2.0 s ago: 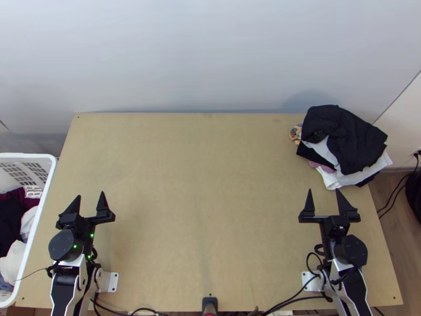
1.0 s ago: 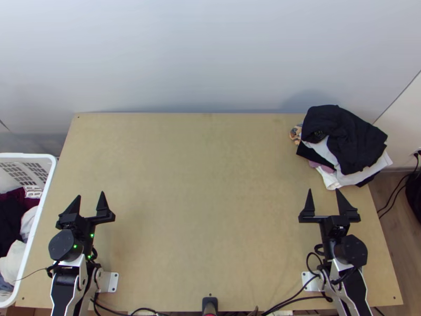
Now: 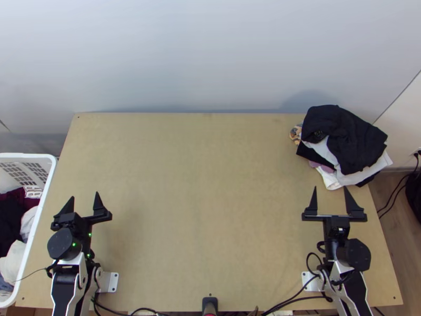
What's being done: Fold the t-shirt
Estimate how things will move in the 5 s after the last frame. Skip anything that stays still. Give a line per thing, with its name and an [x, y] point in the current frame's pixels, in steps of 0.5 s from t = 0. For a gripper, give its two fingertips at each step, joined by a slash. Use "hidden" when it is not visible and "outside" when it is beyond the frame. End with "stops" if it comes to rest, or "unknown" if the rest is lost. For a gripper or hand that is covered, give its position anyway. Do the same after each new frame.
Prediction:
cream t-shirt: [12, 262] [12, 262] hidden hidden hidden [12, 262] [12, 262] [11, 255] [11, 217] [65, 184] [126, 170]
robot's left gripper: [78, 198]/[102, 194] [49, 183]/[76, 174] [11, 170]/[37, 154] [12, 179]/[33, 161] outside/[4, 189] outside/[1, 228] [13, 269]/[20, 251] [14, 256]/[15, 255] outside [32, 129]/[33, 128] [154, 152]/[155, 152]
robot's right gripper: [314, 186]/[345, 185] [324, 180]/[357, 180] [324, 166]/[358, 168] [321, 171]/[353, 174] [322, 172]/[353, 174] [319, 168]/[350, 169] [316, 167]/[347, 167] [315, 167]/[346, 168] [321, 159]/[353, 160] [329, 150]/[364, 152] [336, 145]/[372, 148]

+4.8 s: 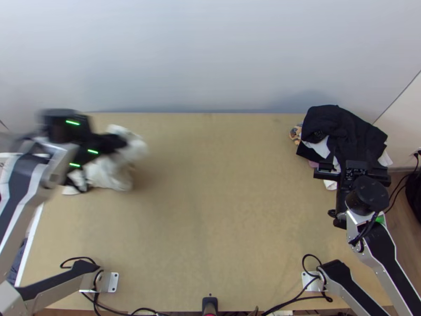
cream t-shirt: [105, 165] [158, 178] [207, 198] [210, 203] [210, 203] [210, 203] [210, 203] [210, 203] [210, 202] [211, 199] [213, 174]
robot's left gripper: [111, 134]/[113, 134] [203, 176]/[204, 177] [251, 198]/[269, 213] [219, 167]/[244, 179] [168, 151]/[190, 156] [159, 148]/[178, 151] [162, 155]/[177, 157] [169, 153]/[169, 153] [168, 150]/[168, 150] [168, 147]/[168, 147] [160, 121]/[160, 121]
robot's right gripper: [333, 147]/[369, 149] [339, 146]/[375, 150] [342, 149]/[376, 154] [319, 142]/[351, 144] [270, 145]/[298, 141] [238, 146]/[263, 141] [226, 150]/[248, 148] [218, 170]/[236, 168] [211, 174]/[227, 171] [217, 172]/[217, 171] [226, 139]/[227, 139]

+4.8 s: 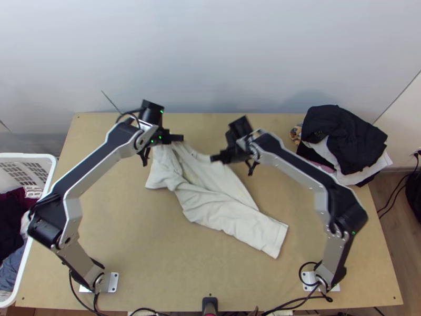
cream t-shirt: [212, 195] [214, 142] [193, 111] [173, 80] [133, 92] [154, 122] [185, 151] [187, 161] [188, 165] stops
robot's left gripper: [165, 135]/[165, 135] [142, 94]/[142, 94] [95, 39]/[95, 39] outside outside [87, 9]/[87, 9] [176, 81]/[176, 81] [187, 103]/[205, 99] [160, 129]/[183, 129] [145, 174]/[168, 176] [136, 203]/[158, 207]
robot's right gripper: [220, 159]/[220, 158] [241, 101]/[242, 101] [271, 42]/[271, 42] outside [236, 19]/[237, 18] [223, 68]/[223, 68] [252, 102]/[252, 102] [265, 124]/[265, 124] [257, 116]/[257, 116] [251, 108]/[269, 110] [272, 109]/[296, 115]

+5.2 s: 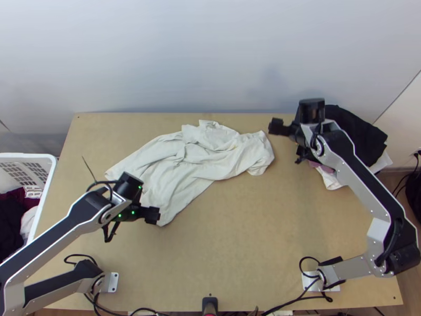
cream t-shirt: [188, 165] [188, 165] [188, 164] [188, 163] [187, 158] [186, 144] [193, 131] [197, 146] [198, 185] [202, 190] [201, 180]
robot's left gripper: [135, 211]/[157, 215] [145, 215]/[157, 217] [152, 206]/[152, 206] [147, 199]/[147, 199] [131, 176]/[131, 176] [100, 136]/[100, 136] [47, 91]/[47, 91] outside outside [34, 141]/[34, 141] [94, 136]/[94, 136]
robot's right gripper: [273, 123]/[297, 128] [266, 149]/[288, 153] [257, 168]/[277, 172] [256, 164]/[265, 166] [269, 146]/[270, 146] [292, 115]/[292, 115] [333, 86]/[334, 86] [406, 82]/[407, 82] outside [372, 125]/[373, 125] [304, 114]/[305, 114]

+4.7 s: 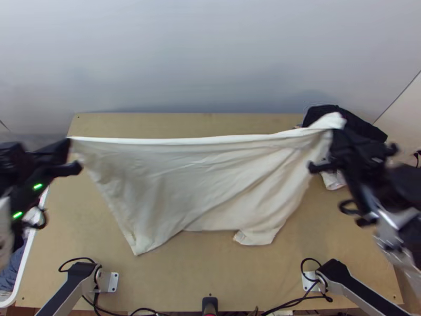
cream t-shirt: [203, 184] [200, 176] [198, 170] [198, 162] [198, 154] [198, 160] [199, 170] stops
robot's left gripper: [66, 137]/[66, 137] [102, 129]/[102, 129] [116, 119]/[116, 119] [118, 109]/[118, 109] [124, 100]/[124, 100] [127, 112]/[127, 112] [123, 132]/[123, 132] [124, 154]/[124, 154] [118, 165]/[128, 163] [113, 177]/[132, 174] [119, 200]/[140, 201]
robot's right gripper: [336, 118]/[337, 118] [294, 109]/[295, 108] [277, 103]/[277, 103] [269, 102]/[270, 102] [266, 99]/[266, 99] [267, 110]/[268, 110] [266, 129]/[267, 129] [268, 148]/[269, 148] [266, 156]/[273, 156] [262, 155]/[284, 154] [268, 157]/[293, 157]

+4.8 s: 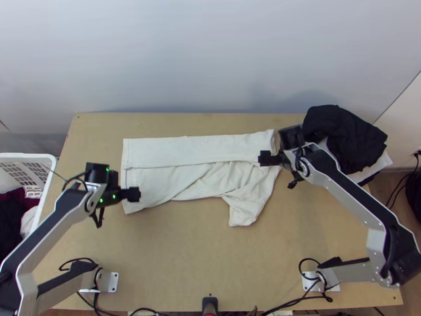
cream t-shirt: [200, 172] [200, 172] [200, 172] [200, 171] [201, 170] [200, 169] [200, 165] [199, 159] [199, 152] [200, 147] [201, 147]
robot's left gripper: [119, 193]/[139, 192] [120, 206]/[139, 208] [129, 208]/[135, 209] [129, 201]/[129, 201] [125, 198]/[125, 198] [121, 191]/[121, 191] [119, 183]/[119, 183] [116, 161]/[116, 161] [118, 136]/[118, 136] [122, 127]/[122, 127] [120, 132]/[131, 129]
robot's right gripper: [265, 155]/[290, 154] [272, 161]/[297, 163] [261, 188]/[283, 186] [246, 220]/[267, 214] [243, 223]/[257, 218] [252, 209]/[253, 209] [261, 182]/[261, 182] [260, 155]/[260, 155] [259, 129]/[259, 129] [260, 126]/[260, 126] [246, 125]/[264, 127]

